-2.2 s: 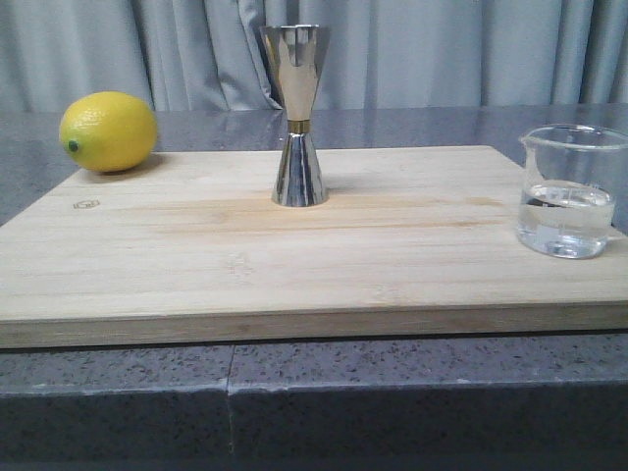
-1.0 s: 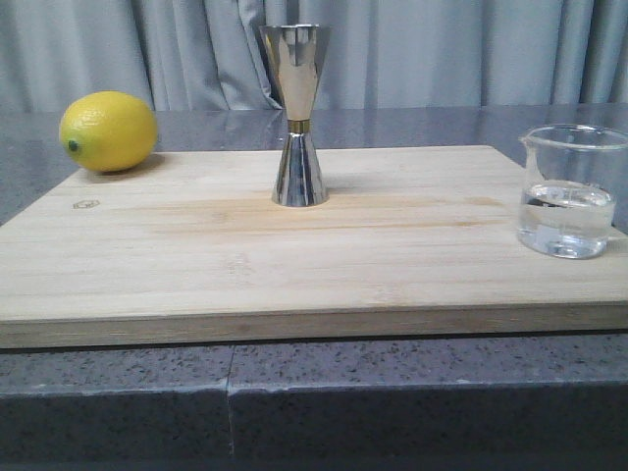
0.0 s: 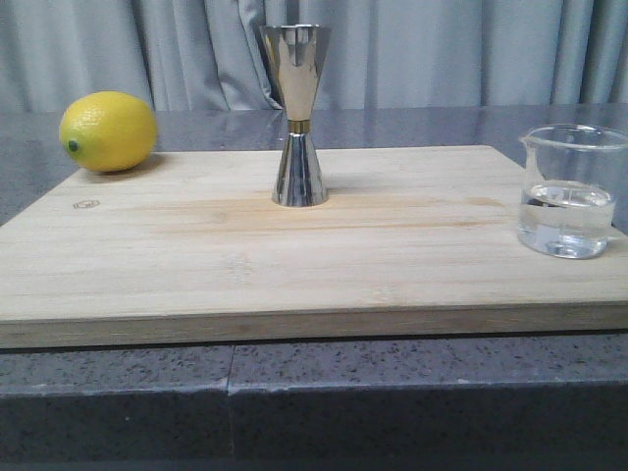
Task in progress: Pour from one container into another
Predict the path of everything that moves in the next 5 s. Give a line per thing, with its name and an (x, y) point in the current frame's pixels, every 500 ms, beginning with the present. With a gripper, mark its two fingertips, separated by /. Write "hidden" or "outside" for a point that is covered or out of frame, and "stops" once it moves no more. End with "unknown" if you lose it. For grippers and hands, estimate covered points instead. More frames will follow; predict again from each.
robot's left gripper: outside outside outside outside outside outside (53, 33)/(71, 28) (152, 90)/(160, 87) (268, 99)/(282, 105) (336, 107)/(353, 115) (343, 103)/(351, 107)

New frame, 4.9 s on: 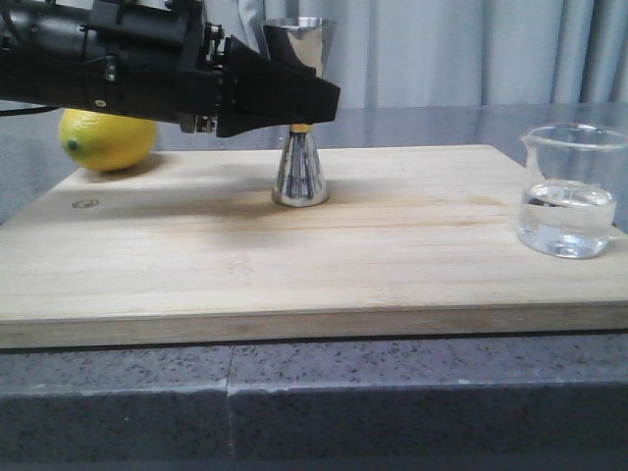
steel jigger: (299, 113) (301, 113) (305, 92) (309, 72) stops
small glass beaker: (571, 191) (571, 191) (571, 191) (571, 191) (571, 191) (571, 191) (571, 191) (571, 191) (571, 191) (571, 191) (552, 165)
robot's left gripper: (342, 103)/(351, 107) (343, 100)/(352, 104) (351, 58)/(360, 58) stops
robot's right gripper: outside outside outside outside (574, 36)/outside (565, 108)/outside (564, 172)/outside (514, 214)/(590, 181) (489, 211)/(564, 180) (500, 222)/(558, 197) (500, 215)/(549, 195)

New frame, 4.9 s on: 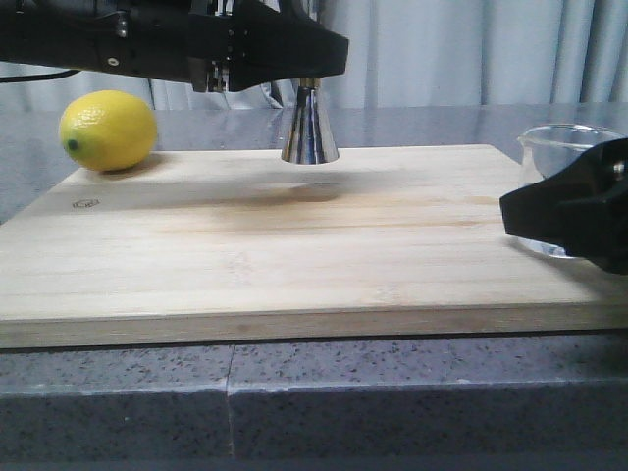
small glass beaker: (568, 191) (490, 59) hidden hidden hidden hidden hidden hidden hidden hidden hidden
robot's right gripper: (505, 221)/(553, 200) (447, 82)/(496, 73) outside outside outside outside outside outside outside outside outside

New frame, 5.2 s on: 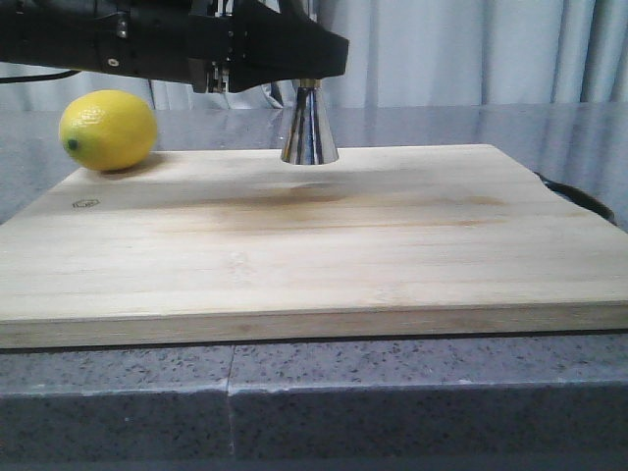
small glass beaker: hidden hidden hidden hidden (518, 56) (500, 98) (484, 125) (481, 130) stops
robot's right gripper: outside outside outside outside (481, 57)/(526, 48) (468, 124)/(512, 117) (450, 144)/(491, 133) (446, 154)/(487, 143) (454, 146)/(526, 129) (589, 96)/outside outside

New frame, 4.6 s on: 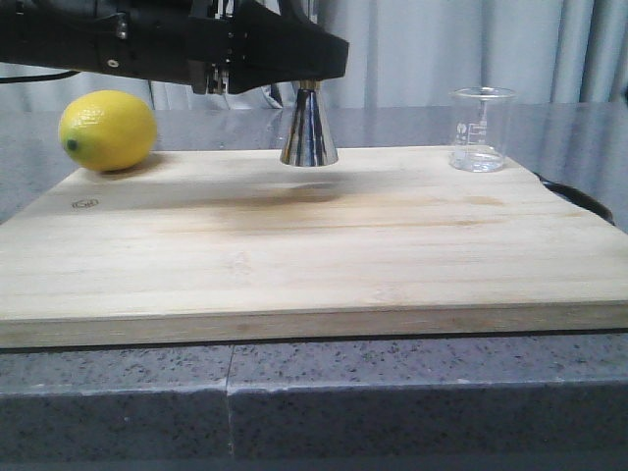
steel jigger: (308, 74) (308, 74) (308, 74) (305, 75) (275, 90) (272, 117) stops
robot's left gripper: (351, 61)/(360, 61) (351, 61)/(360, 61) (351, 61)/(360, 61) (352, 63)/(360, 63) (318, 81)/(325, 83) (314, 112)/(319, 114) (307, 109)/(319, 113) (163, 35)/(184, 30) outside outside outside

